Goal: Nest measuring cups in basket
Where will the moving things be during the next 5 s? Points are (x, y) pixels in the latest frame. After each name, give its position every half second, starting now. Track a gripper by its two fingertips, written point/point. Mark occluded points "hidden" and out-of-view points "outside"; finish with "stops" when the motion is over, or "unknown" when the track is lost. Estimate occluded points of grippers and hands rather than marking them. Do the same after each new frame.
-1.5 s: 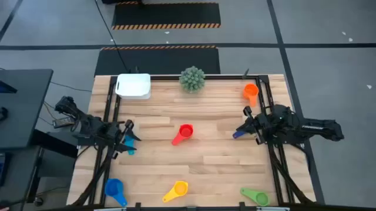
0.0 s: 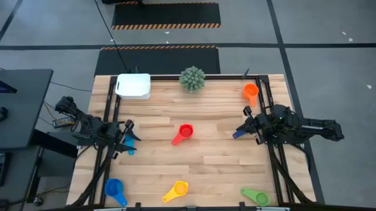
robot's left gripper: (141, 141)/(137, 150) (144, 136)/(141, 144) (143, 128)/(142, 137) (144, 124)/(145, 132) (148, 125)/(149, 133) stops
robot's right gripper: (237, 129)/(237, 129) (237, 129)/(237, 129) (236, 126)/(236, 126) (236, 124)/(236, 123) (238, 122)/(238, 121) (237, 117)/(237, 117) (240, 108)/(240, 108) (239, 104)/(240, 103) (239, 101)/(244, 98) (245, 94)/(250, 93) (243, 95)/(248, 93)

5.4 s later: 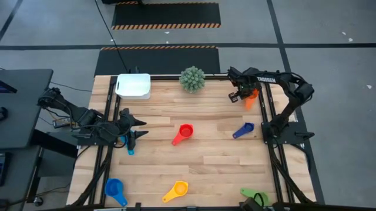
orange measuring cup: (251, 97) (233, 106) (225, 119) (221, 122) (218, 123) stops
robot's left gripper: (147, 124)/(149, 132) (147, 124)/(149, 132) (147, 124)/(149, 132) (147, 124)/(149, 132) (148, 125)/(150, 132) (148, 125)/(150, 132) (141, 142)/(141, 149) (118, 160)/(123, 163) (115, 176)/(119, 181) stops
robot's right gripper: (243, 98)/(244, 98) (224, 108)/(225, 108) (218, 126)/(218, 125) (217, 129)/(218, 128) (213, 130)/(214, 124) (205, 123)/(205, 116) (193, 115)/(193, 108) (193, 119)/(192, 111) (200, 124)/(197, 115) stops

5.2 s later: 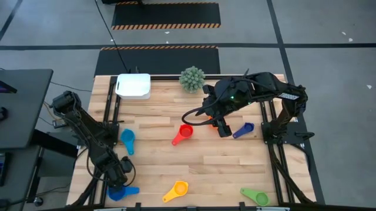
large blue measuring cup: (120, 192) (121, 192) (122, 190) (132, 182) (143, 167) (157, 147) (175, 134) (193, 121) (209, 116) (218, 120) (216, 121)
robot's left gripper: (115, 177)/(116, 185) (116, 180)/(117, 188) (120, 180)/(120, 185) (128, 177)/(128, 177) (139, 161)/(139, 161) (156, 130)/(156, 130) (178, 109)/(178, 109) (200, 104)/(200, 104) (212, 109)/(212, 109) (221, 112)/(221, 112) (216, 114)/(216, 114)
robot's right gripper: (200, 125)/(197, 116) (200, 125)/(197, 116) (200, 125)/(197, 116) (209, 119)/(207, 110) (223, 112)/(223, 104) (232, 104)/(235, 97) (231, 106)/(235, 100) (239, 101)/(244, 97) (251, 100)/(256, 97) (250, 104)/(255, 101) (252, 103)/(256, 100)

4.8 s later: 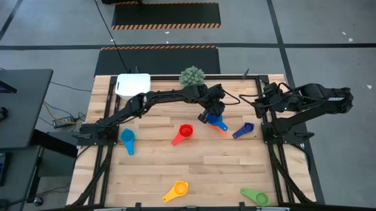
red measuring cup: (183, 134) (183, 134) (183, 134) (183, 134) (183, 134) (183, 134) (184, 133) (187, 130) (193, 127) (211, 120) (218, 118)
robot's left gripper: (218, 113)/(218, 113) (217, 113)/(215, 115) (214, 102)/(213, 105) (186, 103)/(186, 106) (186, 114)/(187, 116) (184, 123)/(185, 126) (183, 126)/(184, 128) (181, 127)/(181, 127) (192, 120)/(192, 120) (208, 115)/(209, 115) (209, 114)/(209, 114)
robot's right gripper: (251, 104)/(255, 101) (253, 103)/(257, 100) (253, 104)/(257, 101) (248, 104)/(252, 100) (247, 105)/(249, 101) (246, 107)/(248, 103) (245, 107)/(247, 102) (245, 107)/(247, 102) (248, 117)/(248, 110) (249, 121)/(249, 114) (248, 122)/(246, 114)

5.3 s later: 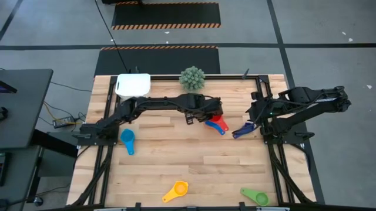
robot's left gripper: (209, 118)/(209, 118) (209, 121)/(210, 120) (208, 120)/(211, 120) (209, 119)/(212, 119) (191, 125)/(194, 125) (177, 141)/(180, 142) (173, 136)/(176, 138) (149, 138)/(151, 139) (125, 138)/(127, 138) (124, 136)/(125, 136) (128, 136)/(129, 136)
robot's right gripper: (248, 120)/(246, 113) (248, 120)/(246, 113) (248, 120)/(246, 113) (248, 120)/(246, 113) (246, 121)/(245, 114) (236, 127)/(235, 120) (231, 120)/(231, 112) (231, 114)/(231, 107) (230, 110)/(230, 103) (231, 117)/(229, 110) (226, 119)/(225, 112)

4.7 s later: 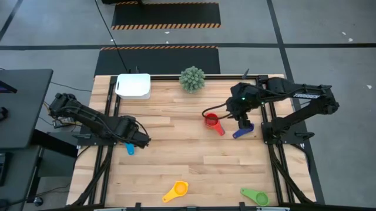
light blue measuring cup: (128, 140) (128, 140) (128, 140) (128, 140) (130, 142) (132, 144) (150, 140) (175, 133) (203, 124) (206, 124) (209, 123)
robot's left gripper: (126, 137)/(128, 137) (129, 136)/(129, 136) (129, 135)/(133, 136) (130, 139)/(135, 139) (131, 137)/(135, 138) (140, 141)/(140, 141) (157, 136)/(158, 136) (183, 128)/(184, 128) (213, 118)/(214, 118) stops
robot's right gripper: (228, 119)/(227, 111) (226, 119)/(225, 112) (226, 119)/(225, 112) (226, 119)/(225, 112) (226, 118)/(225, 111) (227, 118)/(226, 111) (235, 121)/(232, 115) (252, 119)/(249, 112) (258, 122)/(256, 115) stops

